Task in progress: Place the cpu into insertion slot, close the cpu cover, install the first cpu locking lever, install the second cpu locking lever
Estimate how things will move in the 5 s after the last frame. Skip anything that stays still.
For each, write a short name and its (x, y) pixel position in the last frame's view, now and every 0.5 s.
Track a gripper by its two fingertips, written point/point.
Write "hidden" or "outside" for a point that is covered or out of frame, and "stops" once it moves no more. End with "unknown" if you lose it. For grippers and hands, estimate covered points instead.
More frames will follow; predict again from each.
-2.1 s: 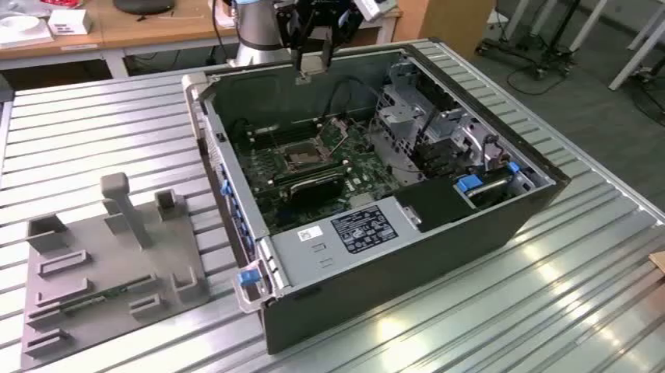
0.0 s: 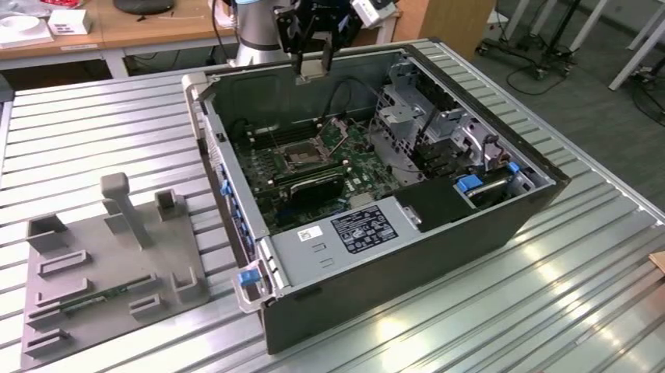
silver square CPU: (312, 68) (312, 69) (312, 70) (311, 74) (311, 77) (311, 79) (312, 81) stops
gripper: (323, 70)/(299, 73) (323, 70)/(299, 74) (324, 72)/(299, 75) (324, 74)/(299, 77) (323, 78)/(299, 81) (323, 80)/(299, 84) (323, 80)/(299, 84) (323, 81)/(299, 84) (323, 82)/(299, 86) stops

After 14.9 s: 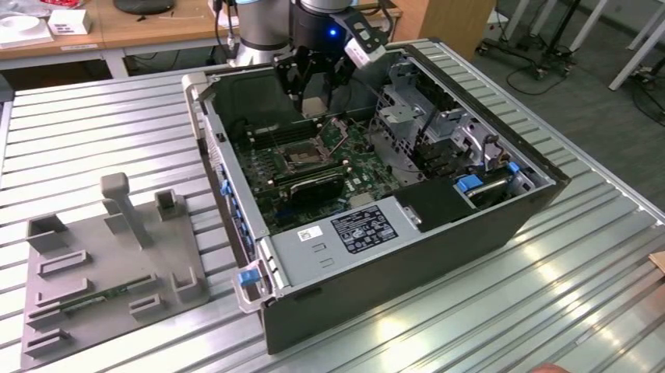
silver square CPU: (313, 107) (312, 107) (311, 108) (310, 109) (309, 113) (308, 117) (308, 121) (307, 123) stops
gripper: (324, 105)/(301, 110) (323, 106)/(300, 110) (321, 106)/(298, 111) (321, 107)/(298, 111) (321, 110)/(298, 114) (320, 114)/(297, 118) (319, 118)/(296, 122) (318, 122)/(295, 126) stops

